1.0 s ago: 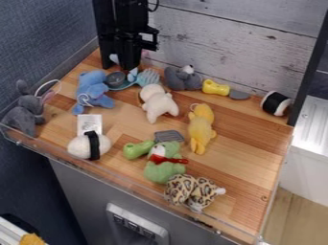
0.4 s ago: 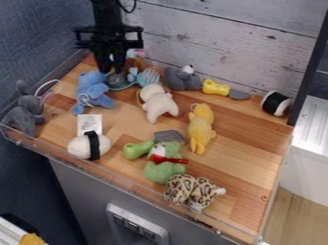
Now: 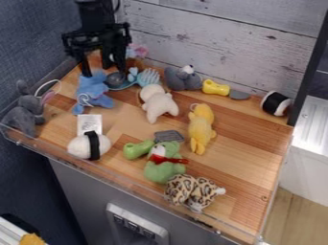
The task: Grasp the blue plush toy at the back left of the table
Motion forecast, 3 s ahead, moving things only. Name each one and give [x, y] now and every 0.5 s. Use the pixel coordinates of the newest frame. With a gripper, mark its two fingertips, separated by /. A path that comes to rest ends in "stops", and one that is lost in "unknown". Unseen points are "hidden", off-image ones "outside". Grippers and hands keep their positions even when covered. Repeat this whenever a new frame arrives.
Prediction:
blue plush elephant: [92, 91] [92, 92] [93, 92] [96, 91] [99, 88] stops
gray ladle with blue handle: [105, 80] [105, 80] [105, 81] [106, 79] [105, 75] [103, 72] [102, 72]
black robot gripper: [88, 77]/[122, 71] [86, 81]/[119, 73] [84, 85]/[117, 82] [87, 85]/[118, 84] [90, 83]/[117, 82] [95, 82]/[110, 80] [96, 81]/[106, 80]

